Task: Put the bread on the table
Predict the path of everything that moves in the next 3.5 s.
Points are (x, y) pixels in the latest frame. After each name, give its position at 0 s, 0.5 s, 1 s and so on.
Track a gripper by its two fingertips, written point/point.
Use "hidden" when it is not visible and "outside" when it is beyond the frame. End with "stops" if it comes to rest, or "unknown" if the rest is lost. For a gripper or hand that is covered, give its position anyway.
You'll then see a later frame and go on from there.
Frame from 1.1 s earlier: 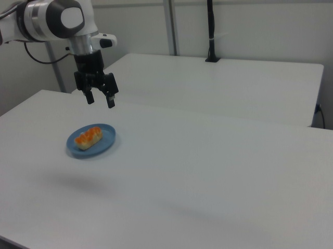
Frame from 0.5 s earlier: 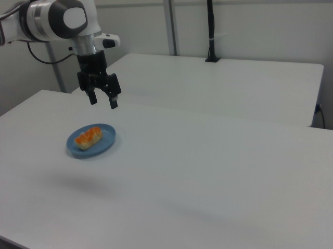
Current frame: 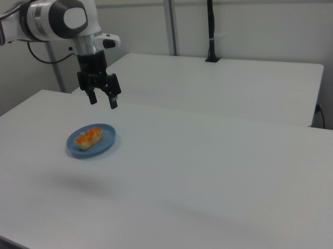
orange-topped bread roll: (88, 138) (88, 138) (88, 138) (89, 137) (90, 134) (94, 139) (103, 156) (112, 174)
gripper: (115, 108)/(96, 104) (114, 111)/(96, 107) (97, 124)/(83, 116) (91, 142)/(78, 135) (93, 141)/(85, 136) (103, 141)/(93, 139) (120, 177)/(107, 176) (126, 175)/(106, 173)

